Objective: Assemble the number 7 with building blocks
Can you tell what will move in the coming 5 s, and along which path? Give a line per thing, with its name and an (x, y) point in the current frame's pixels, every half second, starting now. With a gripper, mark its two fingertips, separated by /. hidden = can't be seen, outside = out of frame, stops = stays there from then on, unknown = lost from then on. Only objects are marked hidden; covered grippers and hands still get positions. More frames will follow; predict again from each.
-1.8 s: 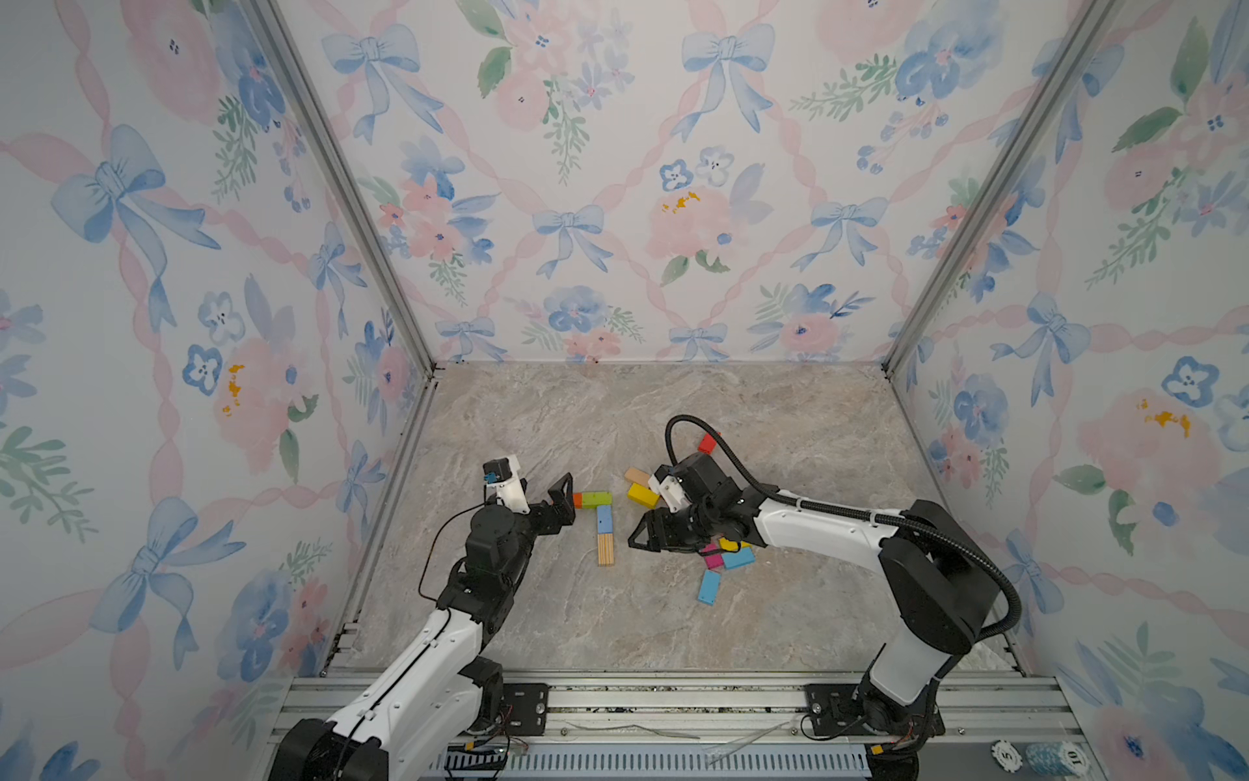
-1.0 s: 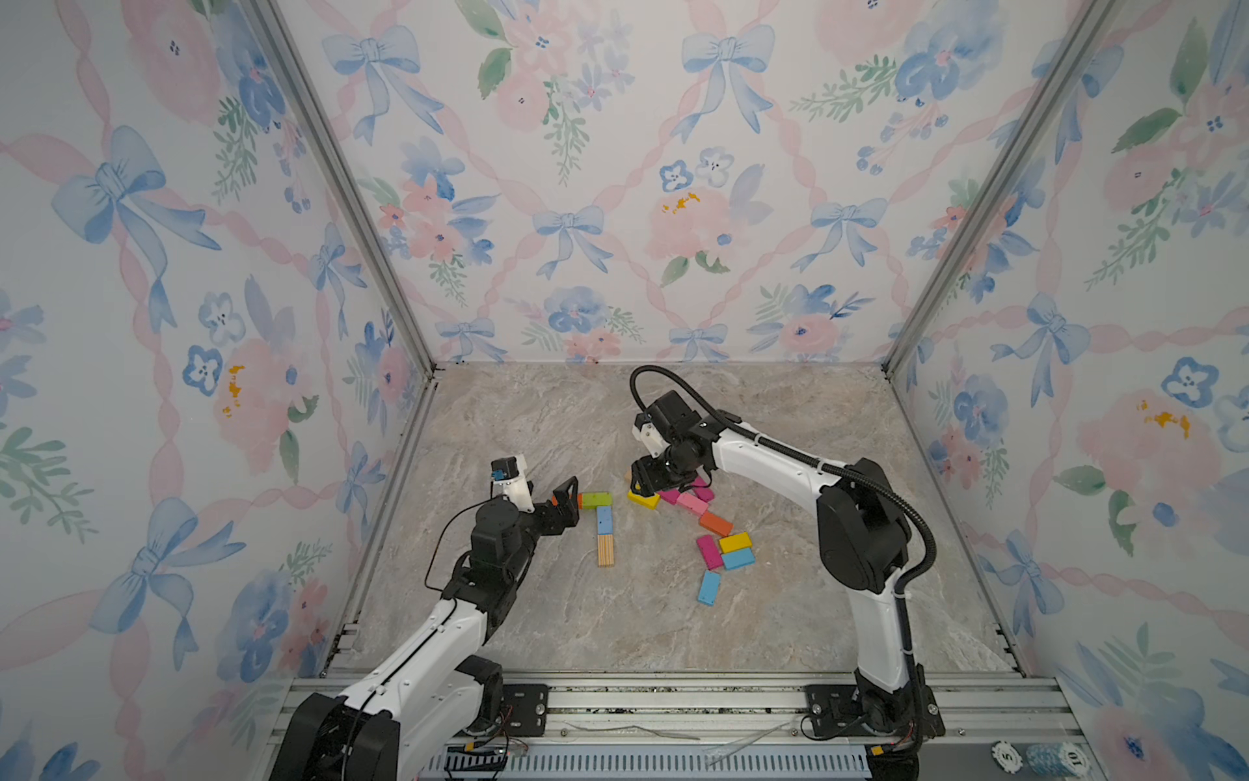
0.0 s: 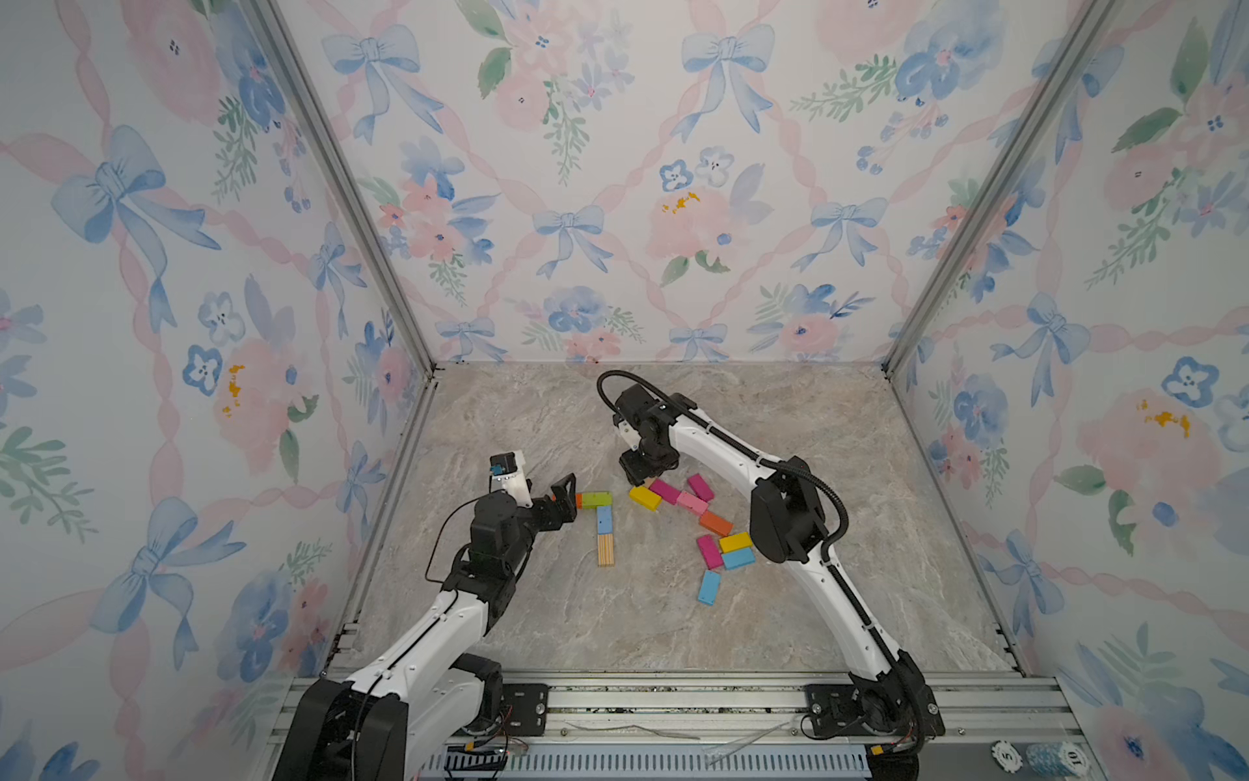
natural wood block: hidden hidden hidden hidden (675, 560) (652, 579) (633, 589) (619, 587) (612, 586) hidden hidden
robot's left gripper: (531, 482)/(573, 477) (531, 482)/(574, 477) (531, 482)/(573, 476) (529, 466)/(570, 456) (548, 521)/(584, 504) (560, 559)/(593, 542) (561, 570)/(597, 553) (560, 571)/(596, 554) (561, 575)/(598, 559) (585, 596)/(629, 593) (584, 597)/(627, 597)
robot's right gripper: (631, 480)/(653, 467) (642, 470)/(654, 465) (647, 462)/(658, 460) (656, 448)/(666, 448) (665, 539)/(676, 540) (637, 581)/(648, 582) (619, 589)/(631, 590) (608, 583)/(621, 585) (601, 580)/(622, 584) (685, 493)/(705, 502) (720, 497)/(738, 508)

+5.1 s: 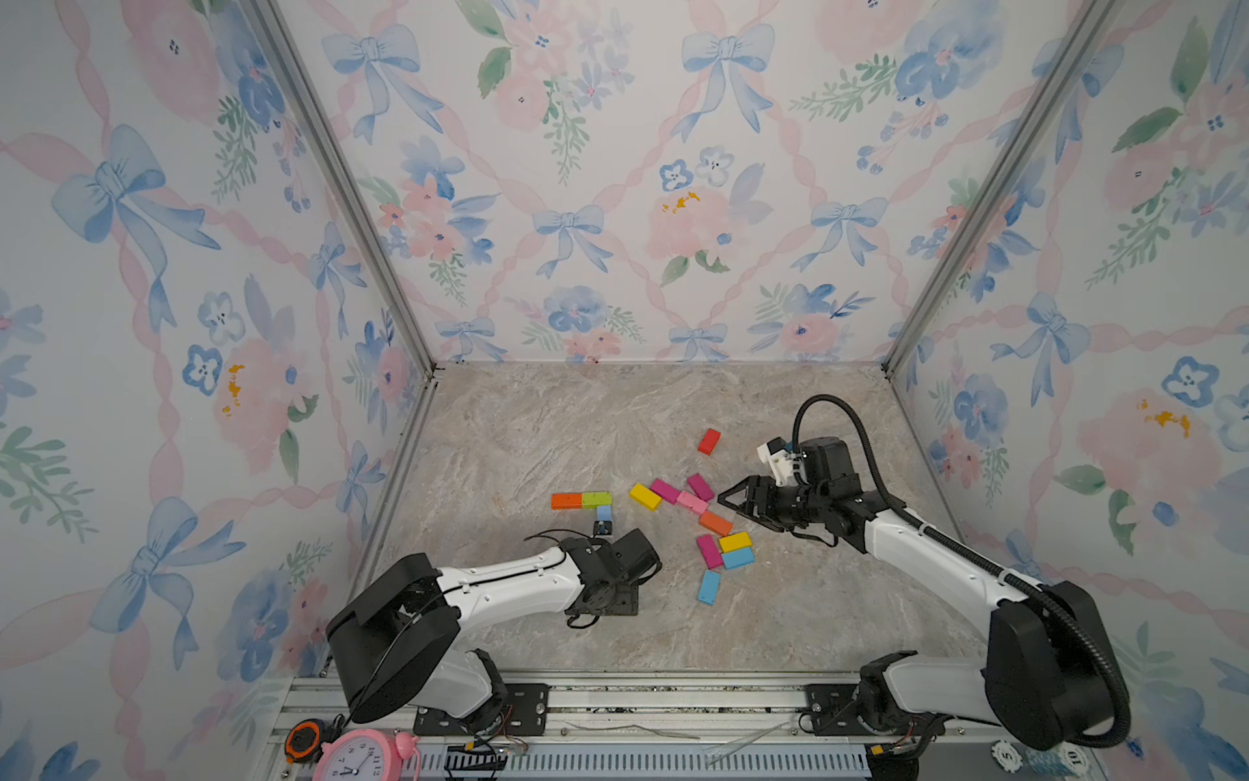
robot's left gripper: (584, 598)/(626, 598) (598, 588)/(629, 588) (602, 585)/(627, 585) (604, 584)/(624, 584) (605, 583)/(622, 583) (600, 583)/(617, 583) (595, 583)/(612, 582) stops

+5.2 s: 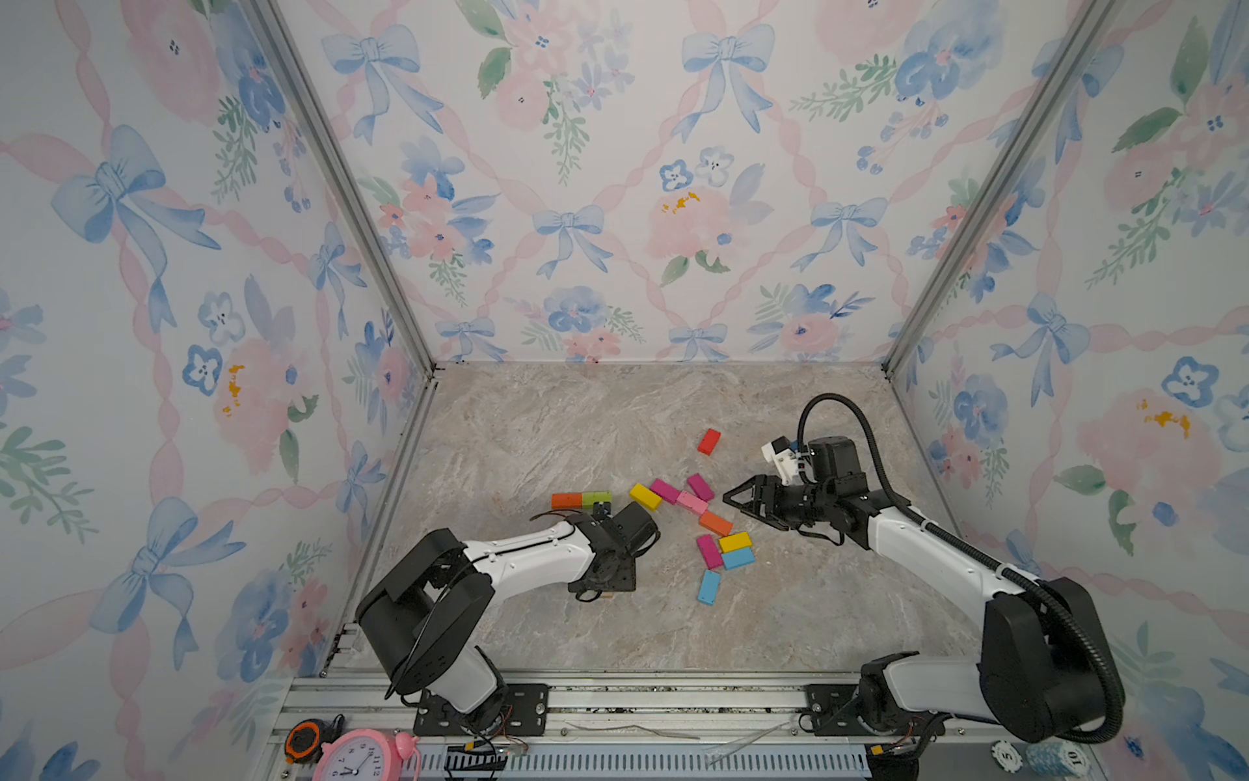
robot's left gripper: (585, 579)/(623, 578) (590, 515)/(644, 514) (550, 490)/(599, 493) (549, 479)/(596, 488) stops
robot's right gripper: (725, 498)/(741, 508) (726, 498)/(744, 509) (687, 489)/(710, 487) (655, 518)/(679, 510) (654, 529)/(680, 520) (650, 524)/(676, 515) (637, 500)/(662, 489) (641, 507)/(658, 490) (640, 513)/(650, 500) stops

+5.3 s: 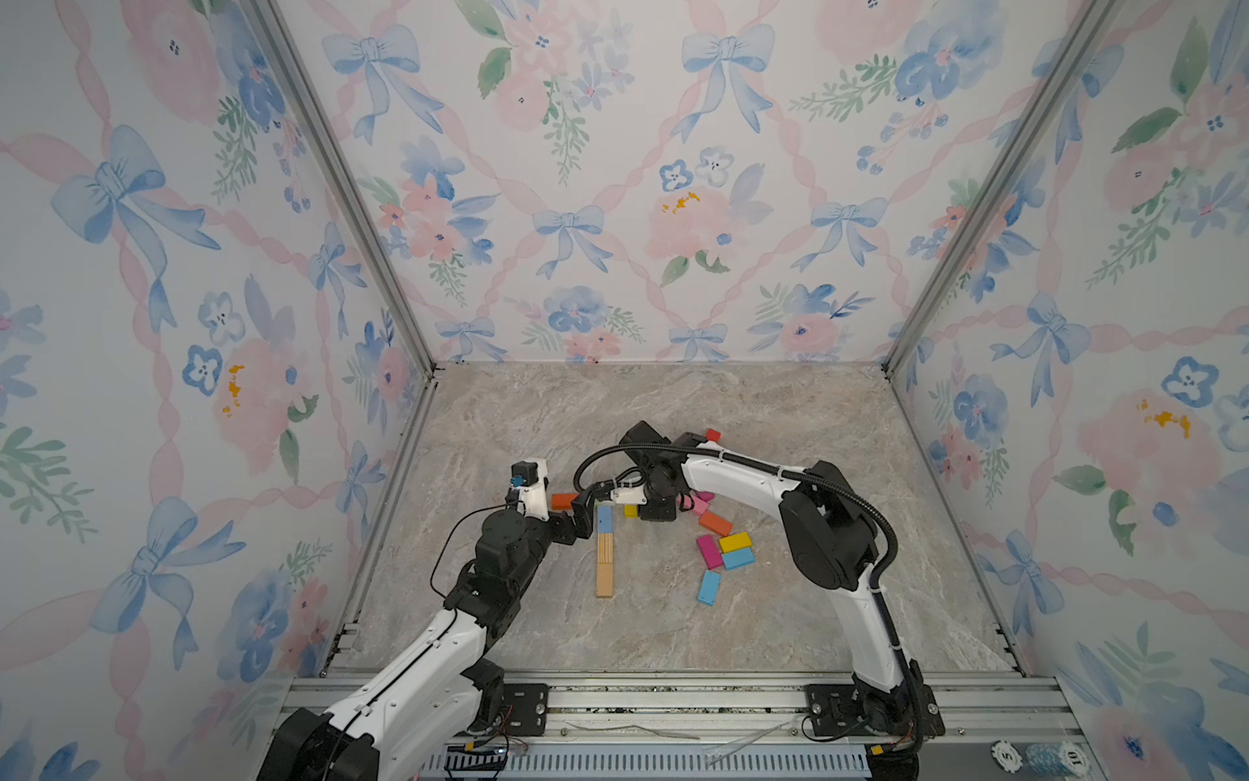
robot's right gripper: (646, 516)/(646, 500) (647, 499)/(647, 483) (651, 504)/(650, 489) (650, 517)/(649, 475) (665, 442)/(697, 405) (692, 470)/(723, 460) (660, 495)/(685, 485) (669, 503)/(693, 492) (681, 512)/(700, 498) (687, 511)/(701, 499) (691, 511)/(699, 502)

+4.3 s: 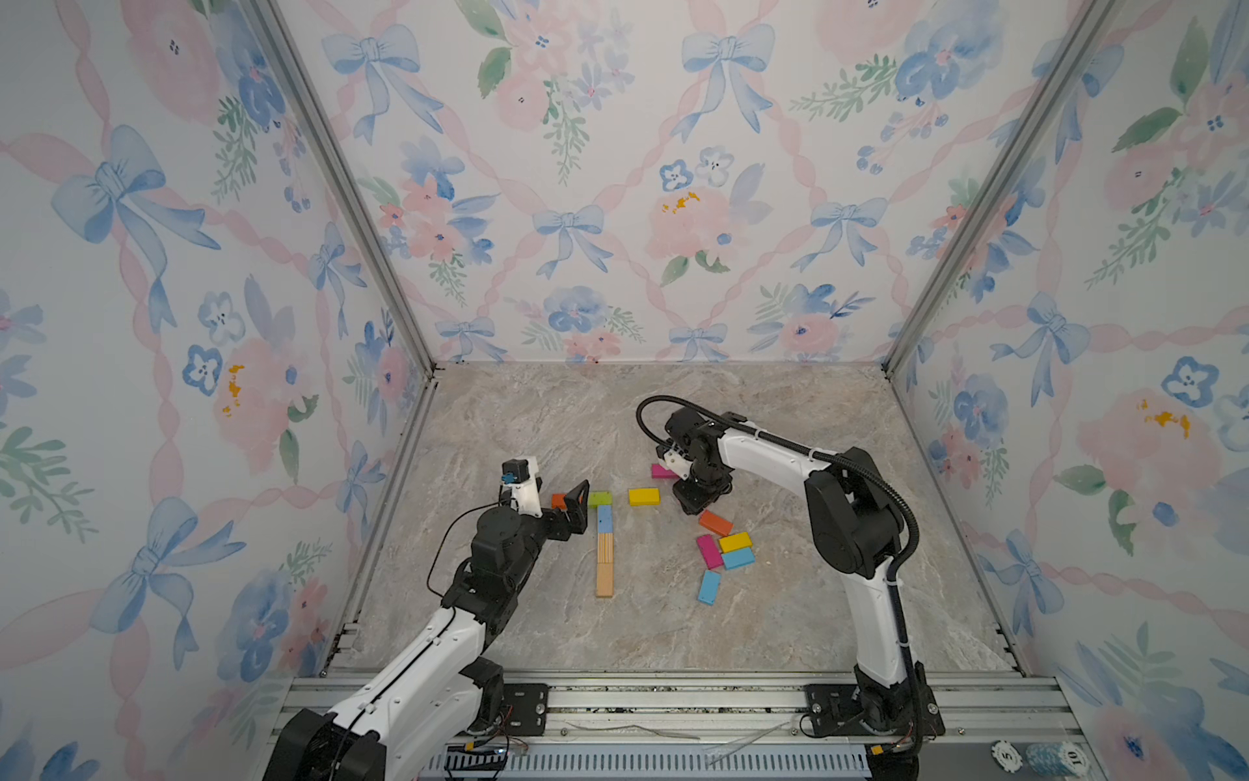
robot's right gripper: (686, 512)/(701, 499) (690, 508)/(699, 499) (694, 515)/(699, 504) (693, 515)/(695, 501) (676, 500)/(675, 486) (675, 503)/(673, 488) (675, 506)/(674, 492) (675, 506)/(674, 492) (672, 506)/(671, 492) (669, 509)/(668, 483) (669, 493)/(679, 449)

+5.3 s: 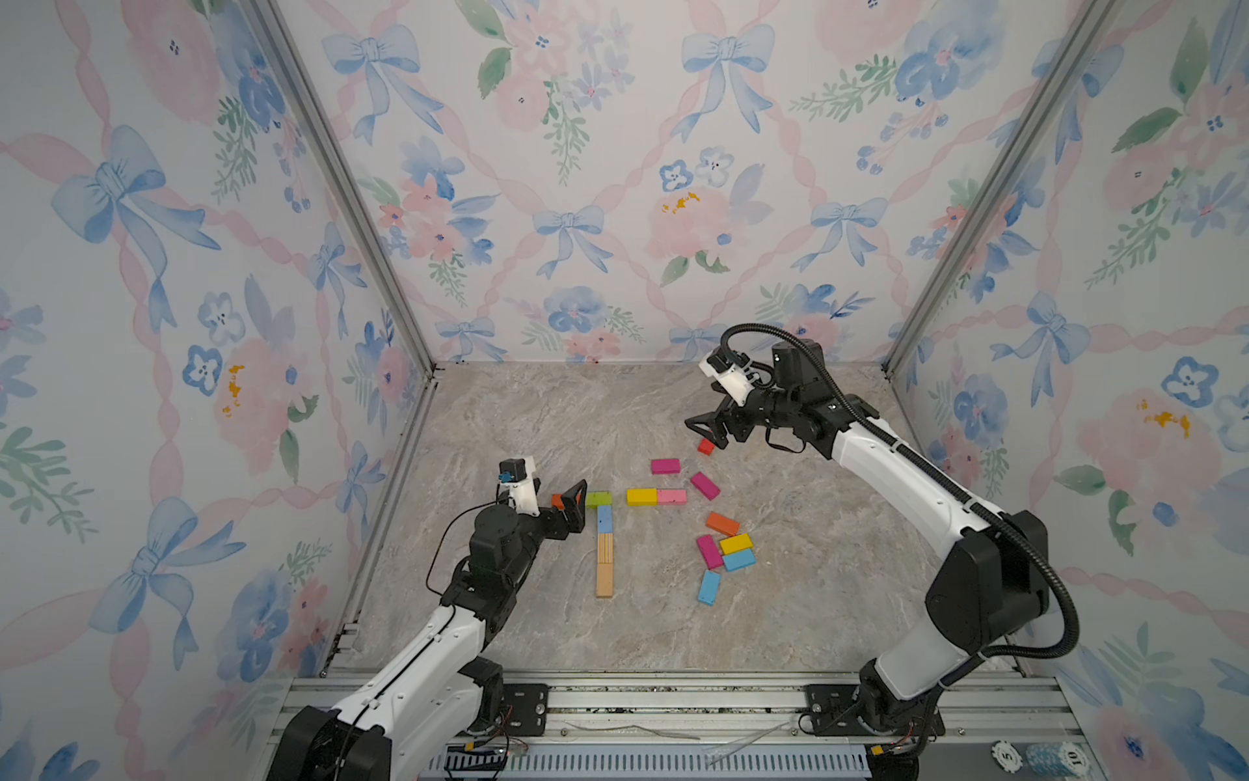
magenta block: (665, 465) (665, 465) (665, 465) (668, 464) (683, 475) (695, 484) hidden (688, 530) stops
robot's right gripper: (685, 424)/(709, 388) (658, 486)/(668, 451) (660, 479)/(665, 450) (666, 468)/(669, 458) (703, 413)/(712, 407) (691, 517)/(703, 512) (683, 542)/(696, 541) (676, 528)/(689, 529) (674, 520)/(688, 521) (665, 517)/(696, 519) (663, 510)/(707, 512)

